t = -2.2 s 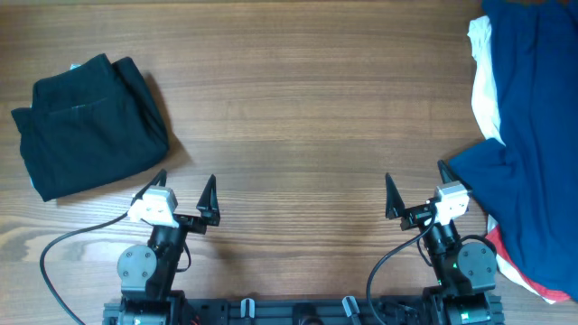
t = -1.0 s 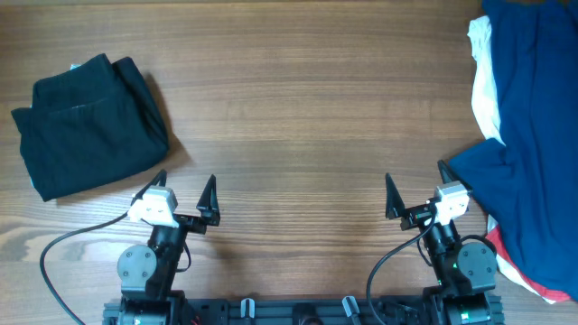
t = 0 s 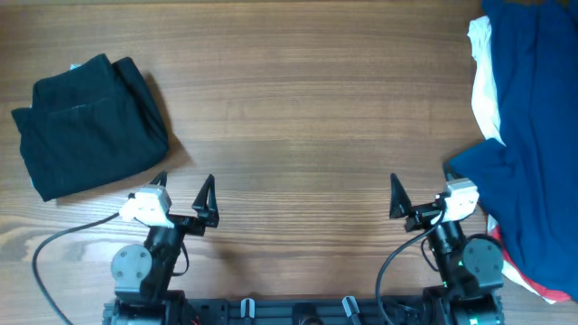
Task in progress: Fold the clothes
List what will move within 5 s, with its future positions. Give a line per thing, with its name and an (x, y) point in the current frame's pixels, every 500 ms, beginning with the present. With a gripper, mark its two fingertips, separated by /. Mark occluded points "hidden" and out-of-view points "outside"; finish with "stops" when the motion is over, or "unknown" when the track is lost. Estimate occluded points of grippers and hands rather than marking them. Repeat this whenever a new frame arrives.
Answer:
blue polo shirt: (535, 144) (535, 144) (535, 144) (535, 144) (535, 141) (525, 133) (486, 122) (454, 122) (422, 122) stops
white garment: (513, 149) (513, 149) (513, 149) (513, 149) (513, 149) (514, 151) (515, 157) (507, 156) (500, 154) stops
red garment: (540, 176) hidden hidden (540, 176) (540, 176) (541, 174) (542, 166) (537, 162) (532, 158) stops
robot's left gripper: (165, 174)/(210, 178) (163, 176)/(209, 174) (169, 174)/(213, 169) (169, 175)/(214, 170) (169, 175)/(214, 170) (169, 175)/(214, 170) (169, 175)/(214, 170) (170, 175)/(215, 170) (180, 168)/(222, 162) (247, 172)/(283, 167) (289, 162)/(318, 158)
robot's right gripper: (394, 174)/(442, 165) (396, 165)/(444, 161) (425, 152)/(472, 163) (449, 163)/(487, 180) (478, 176)/(479, 176) (473, 118)/(473, 118) (331, 130)/(332, 130) (263, 113)/(284, 105) (390, 116)/(441, 121) (429, 133)/(480, 147) (429, 135)/(480, 149)

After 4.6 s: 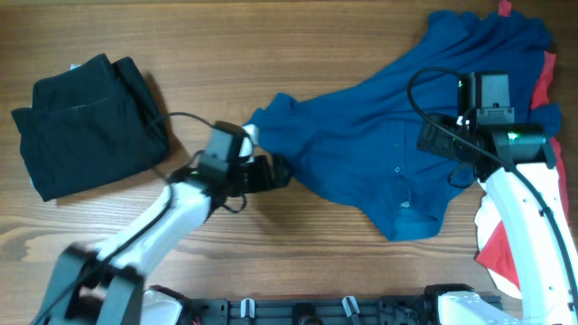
blue polo shirt: (418, 122) (418, 122) (412, 114) (364, 107) (311, 105) (302, 105) (300, 105) (300, 105) (300, 105) (300, 105) (298, 115)
white garment: (499, 153) (499, 153) (498, 152) (490, 142) (482, 131) stops
robot's left gripper: (255, 173)/(290, 168) (292, 161)/(320, 158) (312, 164)/(312, 164) (198, 89)/(198, 89) (180, 137)/(212, 116) (267, 170)/(298, 154) (314, 184)/(331, 168) (310, 168)/(323, 152) (314, 167)/(322, 156) (316, 164)/(316, 164) (255, 202)/(255, 202)

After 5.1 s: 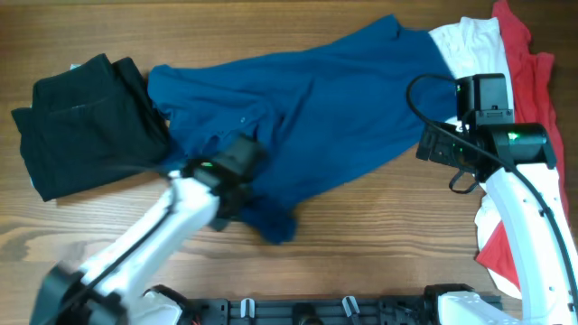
blue polo shirt: (298, 117) (287, 134) (287, 134) (287, 134) (283, 130) (282, 130) (282, 130) (282, 130) (282, 130) (287, 135) (270, 145)
robot's left gripper: (226, 205)/(226, 205) (163, 196)/(163, 196) (164, 198)/(164, 198) (164, 198)/(164, 198) (164, 197)/(165, 197) (164, 196)/(165, 196) (165, 196)/(165, 196) (164, 196)/(165, 196) (164, 196)/(165, 196) (164, 196)/(164, 196) (135, 152)/(135, 152)
robot's right gripper: (429, 144)/(480, 156) (417, 157)/(465, 170) (401, 148)/(441, 161) (397, 152)/(422, 160) (417, 148)/(418, 148) (399, 148)/(426, 155) (408, 165)/(430, 169) (398, 151)/(421, 154) (403, 153)/(408, 153) (411, 189)/(412, 189) (449, 132)/(450, 132)

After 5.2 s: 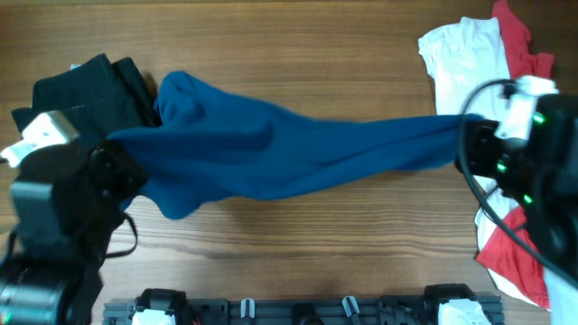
blue polo shirt: (264, 148) (304, 160) (311, 131) (307, 30) (290, 77) (298, 103) (307, 121) (310, 139) (311, 135) (306, 156) (299, 174)
robot's left gripper: (122, 148)/(122, 148) (97, 149)/(97, 149) (140, 20)/(140, 20) outside (163, 102)/(163, 102) (179, 176)/(179, 176) (172, 211)/(172, 211) (157, 219)/(157, 219) (165, 193)/(165, 193) (139, 178)/(139, 178) (140, 135)/(140, 135)
robot's right gripper: (469, 125)/(470, 125) (539, 111)/(540, 111) (480, 25)/(481, 26) outside (467, 79)/(468, 79) (453, 140)/(454, 140) (457, 189)/(458, 189) (482, 203)/(482, 204) (467, 183)/(468, 184) (524, 132)/(525, 132) (509, 92)/(510, 92)

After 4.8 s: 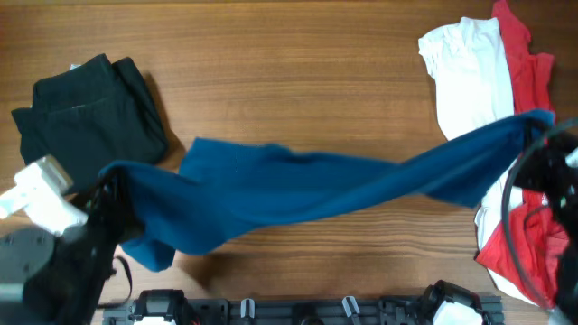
blue polo shirt: (298, 187) (301, 156) (308, 90) (312, 85) (313, 88) (307, 107) (302, 124) (298, 132) (296, 130) (296, 123) (296, 113)
robot's left gripper: (128, 171)/(128, 171) (176, 62)/(176, 62) outside (184, 78)/(184, 78) (202, 156)/(202, 156) (171, 189)/(171, 189) (141, 214)/(142, 214) (135, 216)/(135, 216) (137, 204)/(137, 203) (141, 187)/(141, 187) (147, 145)/(147, 145)
robot's right gripper: (530, 115)/(531, 115) (449, 72)/(450, 72) outside (479, 46)/(479, 46) (448, 131)/(448, 131) (443, 186)/(443, 186) (460, 202)/(461, 203) (462, 208)/(462, 208) (466, 194)/(466, 194) (465, 183)/(465, 183) (459, 164)/(460, 165)

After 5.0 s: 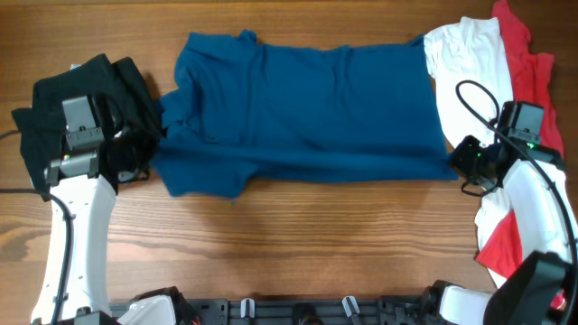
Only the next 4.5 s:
folded black garment: (89, 127) (89, 127) (89, 127) (89, 127) (75, 127) (70, 127) stops
robot's left gripper: (146, 142)/(147, 142) (167, 136)/(167, 135) (151, 136)/(176, 115) (139, 114)/(139, 114) (104, 144)/(104, 144) (111, 143)/(120, 130) (140, 152)/(158, 138) (142, 173)/(153, 162) (151, 166)/(161, 154) (167, 159)/(167, 159)
robot's right gripper: (458, 163)/(459, 163) (444, 149)/(444, 150) (431, 144)/(451, 156) (430, 149)/(449, 161) (429, 153)/(448, 165) (427, 157)/(447, 169) (425, 163)/(446, 176) stops

